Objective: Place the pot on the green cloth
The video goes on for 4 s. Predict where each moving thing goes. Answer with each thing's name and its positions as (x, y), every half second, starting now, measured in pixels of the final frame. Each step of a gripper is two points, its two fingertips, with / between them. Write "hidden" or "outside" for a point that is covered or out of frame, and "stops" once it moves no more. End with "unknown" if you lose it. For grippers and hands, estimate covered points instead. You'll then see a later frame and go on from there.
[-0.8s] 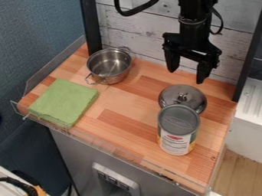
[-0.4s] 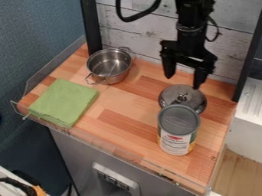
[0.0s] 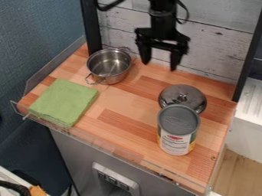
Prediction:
silver metal pot: (109, 66) (109, 66) (109, 66) (109, 66) (103, 66) (80, 78) (62, 92) (58, 96) (55, 97)
black robot gripper: (145, 64)/(173, 71) (121, 68)/(148, 74) (117, 74)/(135, 80) (122, 73)/(131, 78) (121, 70)/(125, 72) (101, 81)/(106, 83) (84, 93)/(89, 95) (78, 96)/(84, 97) (75, 97)/(81, 99)

